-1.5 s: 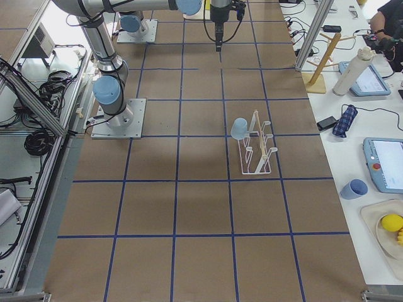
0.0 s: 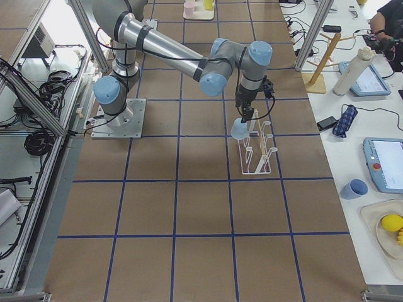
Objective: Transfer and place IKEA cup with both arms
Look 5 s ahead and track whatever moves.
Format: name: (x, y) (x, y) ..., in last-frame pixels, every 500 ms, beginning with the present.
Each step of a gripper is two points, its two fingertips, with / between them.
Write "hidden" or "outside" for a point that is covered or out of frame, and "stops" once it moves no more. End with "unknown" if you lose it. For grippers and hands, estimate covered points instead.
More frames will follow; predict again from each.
light blue cup: (239, 128) (239, 128) (239, 128) (238, 122) (236, 109) (233, 96) (232, 89) hidden hidden hidden hidden
black robot gripper: (244, 123)/(244, 117) (244, 130)/(243, 124) (243, 133)/(243, 126) (242, 127)/(241, 121) (239, 114)/(238, 109) (236, 101)/(236, 96) (233, 80)/(233, 75) (229, 49)/(229, 44) (226, 17)/(226, 13) outside outside

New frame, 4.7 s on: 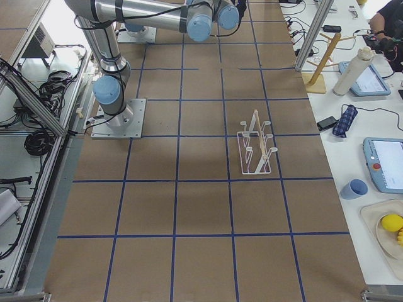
black robot gripper: outside outside outside outside outside outside outside outside (222, 25)/(221, 21) (222, 39)/(222, 35) (222, 52)/(222, 48)

